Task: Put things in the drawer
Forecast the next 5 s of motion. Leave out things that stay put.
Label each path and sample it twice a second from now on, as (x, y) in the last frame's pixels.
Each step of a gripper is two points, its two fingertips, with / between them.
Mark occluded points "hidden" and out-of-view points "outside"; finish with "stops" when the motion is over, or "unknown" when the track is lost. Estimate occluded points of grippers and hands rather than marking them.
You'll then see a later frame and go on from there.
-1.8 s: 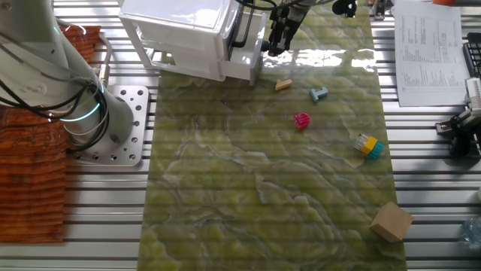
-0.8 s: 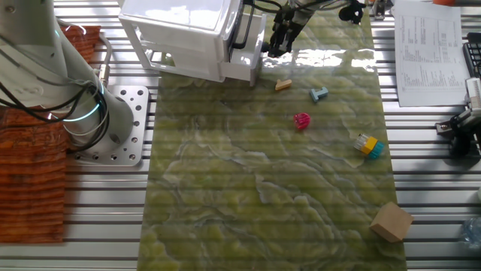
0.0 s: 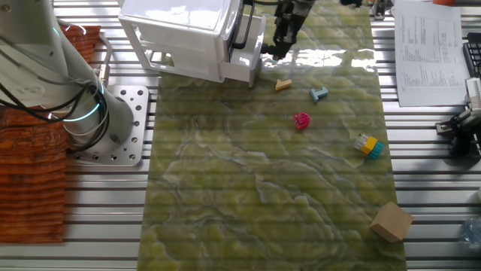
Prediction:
gripper: (277, 42)/(276, 57) (286, 45)/(286, 61) (285, 58)/(285, 60) (275, 61)/(275, 61) (270, 64)/(270, 64) (267, 65)/(267, 65) (262, 63)/(262, 63) (259, 61)/(259, 61) stops

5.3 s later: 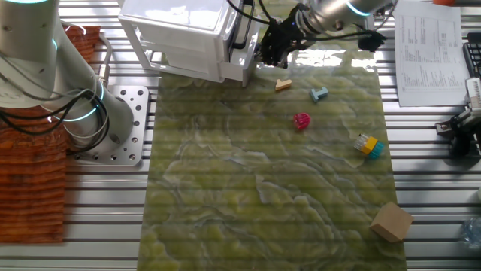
white plastic drawer with black knob: (210, 46) (210, 46) (209, 46) (202, 45) (198, 44) (198, 44) (198, 44) (198, 44) (195, 43) stops
gripper: (257, 61)/(257, 61) (257, 61)/(257, 61) (257, 60)/(257, 60) (244, 57)/(244, 57) (243, 56)/(243, 56) (247, 57)/(247, 57) (247, 58)/(247, 58) (245, 58)/(245, 58) (239, 55)/(239, 55) (236, 55)/(236, 55) (234, 55)/(234, 55)

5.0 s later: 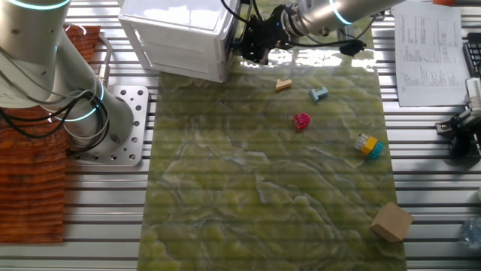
gripper: (234, 55)/(234, 55) (238, 55)/(238, 55) (252, 54)/(252, 54) (252, 52)/(252, 52) (251, 48)/(251, 48) (249, 48)/(249, 48) (248, 46)/(248, 46) (248, 46)/(248, 46) (254, 44)/(254, 44) (262, 45)/(262, 45) (264, 54)/(264, 54)

